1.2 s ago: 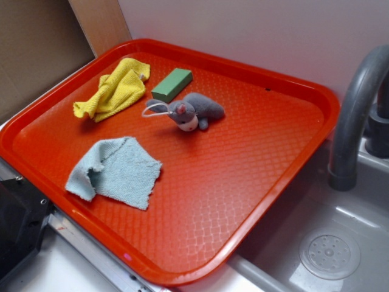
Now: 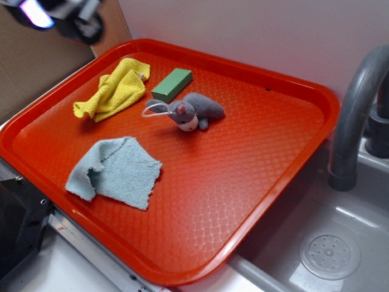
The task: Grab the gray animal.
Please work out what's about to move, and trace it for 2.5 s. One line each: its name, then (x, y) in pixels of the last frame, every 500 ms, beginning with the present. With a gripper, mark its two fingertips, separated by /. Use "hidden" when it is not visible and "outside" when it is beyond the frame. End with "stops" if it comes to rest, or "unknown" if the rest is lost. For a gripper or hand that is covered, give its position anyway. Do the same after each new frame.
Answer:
gray plush animal: (190, 111) (190, 111) (190, 111) (188, 111) (180, 106) (167, 91)
robot's right gripper: (76, 15)/(115, 23) (151, 52)/(190, 61) (176, 67)/(210, 74) (192, 95)/(223, 104) (199, 103)/(225, 113) (191, 94)/(210, 105)

